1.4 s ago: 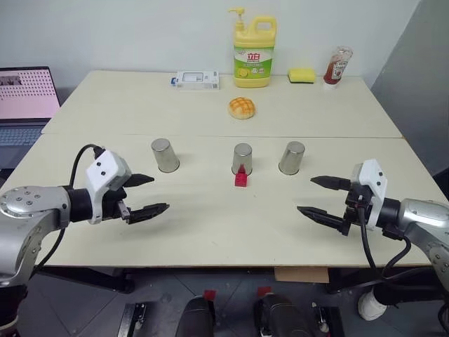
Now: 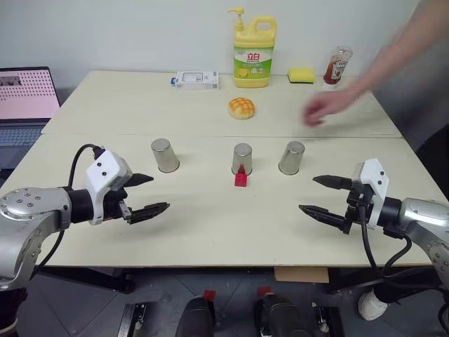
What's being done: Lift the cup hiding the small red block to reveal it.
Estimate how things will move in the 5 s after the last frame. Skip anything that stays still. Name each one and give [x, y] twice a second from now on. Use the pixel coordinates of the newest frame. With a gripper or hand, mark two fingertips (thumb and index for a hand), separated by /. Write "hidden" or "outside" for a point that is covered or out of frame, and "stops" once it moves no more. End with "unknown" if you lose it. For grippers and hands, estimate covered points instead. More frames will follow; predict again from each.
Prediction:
small red block: [241, 180] [241, 181] [242, 182] [243, 183] hidden hidden hidden hidden hidden hidden [162, 159]
steel cup: [242, 159] [239, 156] [234, 151] [230, 147] [212, 153] [182, 154] [165, 155] [165, 155] [166, 155] [162, 152] [136, 141]
steel cup: [165, 155] [165, 155] [165, 155] [165, 155] [188, 155] [216, 155] [234, 154] stops
left gripper: [154, 178]/[170, 204] [154, 178]/[170, 203] [155, 177]/[171, 202] [156, 176]/[171, 201] [156, 176]/[172, 201] [157, 176]/[173, 201] [157, 172]/[173, 196] [151, 158]/[171, 173] [156, 148]/[177, 158] [161, 143]/[177, 151] [134, 132]/[150, 138]
right gripper: [313, 179]/[298, 206] [313, 179]/[299, 206] [313, 179]/[299, 206] [314, 180]/[300, 206] [314, 179]/[300, 206] [314, 179]/[300, 206] [309, 178]/[295, 206] [292, 174]/[279, 205] [283, 174]/[271, 207] stops
hand on the left: [321, 123]/[306, 124] [263, 141]/[239, 138] [253, 147]/[227, 144] [243, 152]/[215, 150] [221, 162]/[197, 161] [190, 165]/[167, 158] [173, 148]/[135, 133] outside outside outside outside
hand on the right: outside outside outside [444, 155]/[429, 171] [371, 151]/[358, 164] [280, 148]/[269, 156] [218, 138]/[203, 148] outside outside outside outside

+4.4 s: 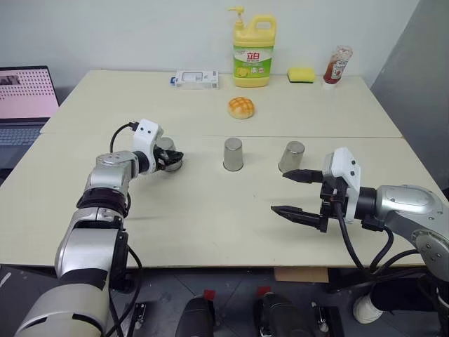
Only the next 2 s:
steel cup: [168, 154] [136, 140] [133, 146] [131, 151] [129, 154]
left gripper: [167, 145]/[184, 154] [136, 133]/[152, 138] [124, 128]/[145, 138] [111, 124]/[138, 137] [111, 138]/[135, 158]
right gripper: [282, 175]/[271, 207] [283, 176]/[271, 209] [283, 172]/[271, 205] [283, 169]/[270, 202] [285, 165]/[272, 197]

